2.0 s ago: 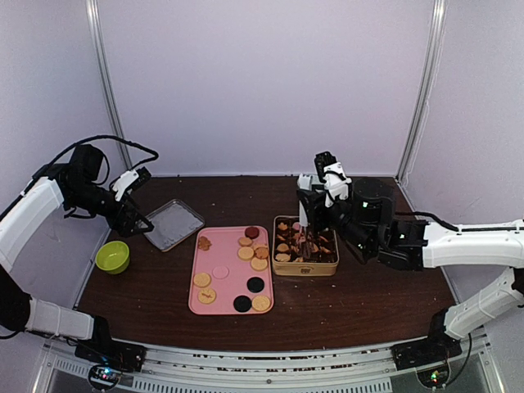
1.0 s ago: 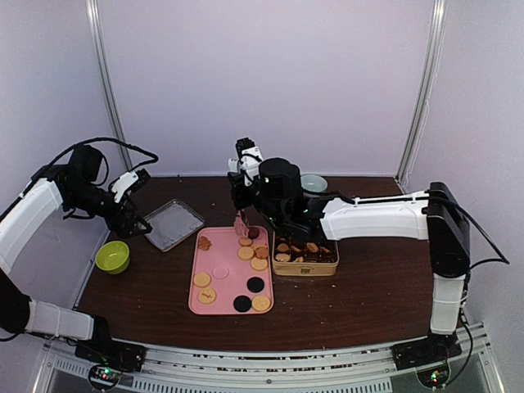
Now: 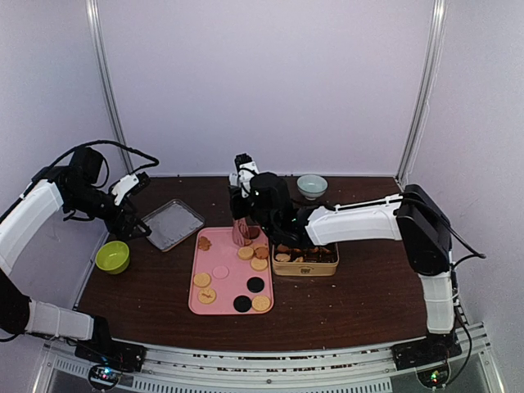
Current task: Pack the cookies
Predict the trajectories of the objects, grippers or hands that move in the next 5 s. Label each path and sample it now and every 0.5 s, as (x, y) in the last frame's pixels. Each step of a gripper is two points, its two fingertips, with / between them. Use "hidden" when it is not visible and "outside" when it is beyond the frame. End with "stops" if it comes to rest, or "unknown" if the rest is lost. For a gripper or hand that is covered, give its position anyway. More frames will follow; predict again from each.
white-handled metal tongs: (237, 211) (242, 212) (244, 209) (275, 208) (309, 216) (308, 215) (292, 205) (270, 199) (239, 212) (245, 210) (254, 209)
small round tan cookie: (245, 242) (247, 242) (248, 237) (273, 238) (305, 248) (313, 255) (313, 258) stops
robot's right gripper: (232, 188)/(241, 185) (237, 188)/(248, 185) (238, 189)/(247, 186) (271, 161)/(281, 159) (312, 194)/(321, 191) (314, 197)/(325, 193) (314, 195)/(324, 191) (265, 168)/(274, 165) (227, 192)/(237, 188) (238, 183)/(248, 180) (246, 185)/(257, 182)

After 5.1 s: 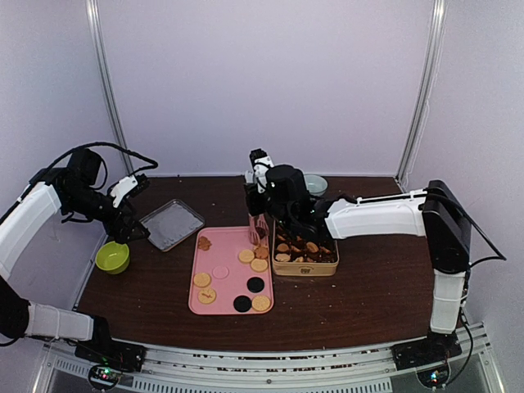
white-handled metal tongs: (255, 210) (247, 217) (246, 219) (250, 211) (261, 215) (264, 224) (258, 235) (257, 227) (249, 237) (236, 234) (233, 244)
dark red round cookie: (258, 233) (248, 233) (238, 233) (233, 233) (233, 233) (233, 233) (233, 233) (233, 233) (233, 233) (233, 233) hidden
flower-shaped tan cookie: (260, 248) (260, 248) (260, 248) (260, 248) (260, 248) (256, 254) (243, 263) stops
brown chocolate chip cookie: (262, 253) (262, 253) (262, 253) (262, 253) (261, 252) (255, 258) (237, 266) (237, 266) (234, 269) stops
round golden biscuit: (246, 255) (246, 255) (246, 255) (246, 255) (246, 255) (242, 257) (230, 258) stops
round golden biscuit: (259, 264) (259, 264) (259, 264) (259, 264) (259, 264) (256, 269) (242, 278) stops
robot's right gripper: (246, 186)/(257, 183) (241, 193)/(252, 189) (246, 211)/(256, 208) (250, 191)/(260, 187) (259, 200)/(268, 196) (263, 210)/(271, 206) (258, 222)/(268, 216) (257, 210)/(267, 205) (248, 222)/(257, 216) (233, 218)/(244, 211) (228, 230)/(237, 223)

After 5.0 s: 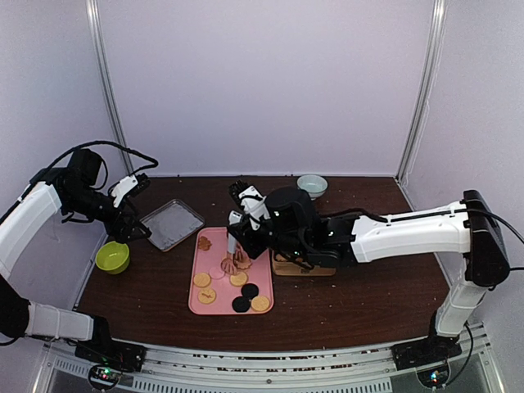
white-handled metal tongs: (233, 244) (231, 243) (226, 235) (223, 237) (224, 238) (226, 238) (235, 235) (244, 232) (245, 234) (247, 237) (250, 232)
robot's right gripper: (228, 230)/(238, 223) (225, 230)/(232, 223) (227, 220)/(234, 215) (219, 221)/(227, 215) (218, 223)/(228, 215) (221, 225)/(230, 217) (232, 213)/(241, 206) (240, 216)/(249, 210) stops

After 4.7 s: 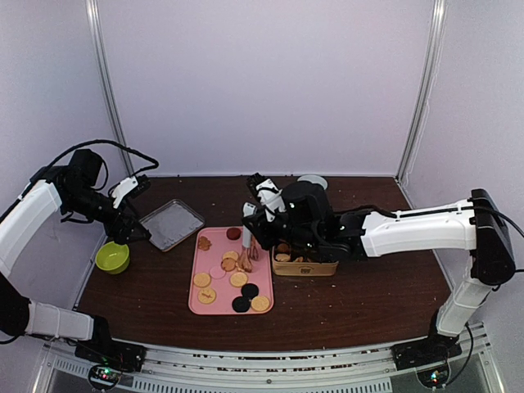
white-handled metal tongs: (247, 237) (252, 228) (257, 219) (286, 207) (298, 210) (254, 222) (244, 228) (243, 227) (242, 227) (245, 227) (250, 231)
robot's right gripper: (244, 220)/(253, 214) (240, 218)/(248, 213) (252, 203)/(260, 198) (320, 197)/(327, 193) (298, 190)/(306, 186) (242, 206)/(249, 202) (240, 207)/(248, 202) (238, 208)/(247, 202) (238, 208)/(248, 202) (243, 210)/(251, 206) (248, 212)/(257, 208)

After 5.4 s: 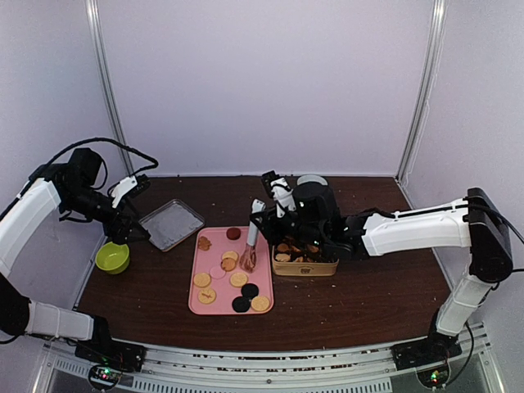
white-handled metal tongs: (252, 237) (283, 215) (324, 208) (276, 198) (260, 218) (256, 224) (255, 225) (253, 229) (254, 231) (264, 207) (316, 208)
flower-shaped tan cookie: (248, 262) (255, 260) (259, 260) (259, 260) (259, 260) (259, 260) (258, 260) (256, 260) (255, 260) (259, 237) (312, 238)
robot's right gripper: (251, 217)/(259, 214) (262, 208)/(270, 204) (324, 189)/(331, 185) (280, 178)/(287, 175) (252, 204)/(259, 199) (251, 204)/(260, 198) (250, 206)/(259, 200) (249, 209)/(258, 203) (250, 212)/(258, 208) (260, 186)/(267, 183) (322, 184)/(330, 180)

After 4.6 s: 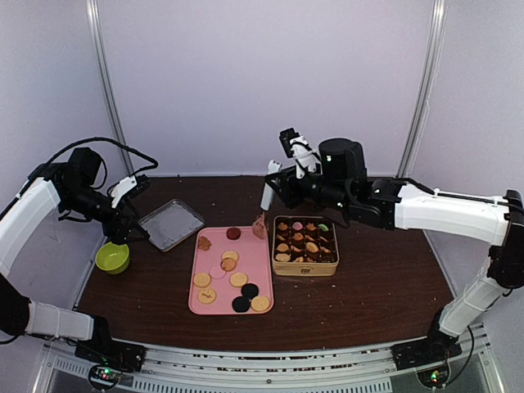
white-handled metal tongs: (266, 201) (329, 210) (332, 222) (330, 222) (330, 221) (330, 218) (298, 208) (251, 226) (234, 249) (232, 255) (228, 261)
flower-shaped tan cookie: (260, 231) (326, 240) (330, 253) (331, 253) (332, 254) (328, 257) stops
robot's left gripper: (140, 217)/(148, 237) (140, 217)/(148, 237) (141, 217)/(149, 237) (141, 217)/(149, 237) (141, 217)/(149, 237) (141, 217)/(149, 237) (139, 218)/(148, 238) (141, 225)/(152, 243) (155, 227)/(165, 240) (166, 236)/(173, 246) (168, 237)/(173, 244)
robot's right gripper: (268, 178)/(275, 175) (329, 190)/(336, 186) (329, 201)/(336, 197) (326, 202)/(334, 197) (327, 201)/(335, 195) (328, 198)/(336, 193) (318, 184)/(325, 180) (239, 202)/(246, 201) (232, 219)/(241, 220) (232, 222)/(244, 225) (238, 227)/(250, 230)

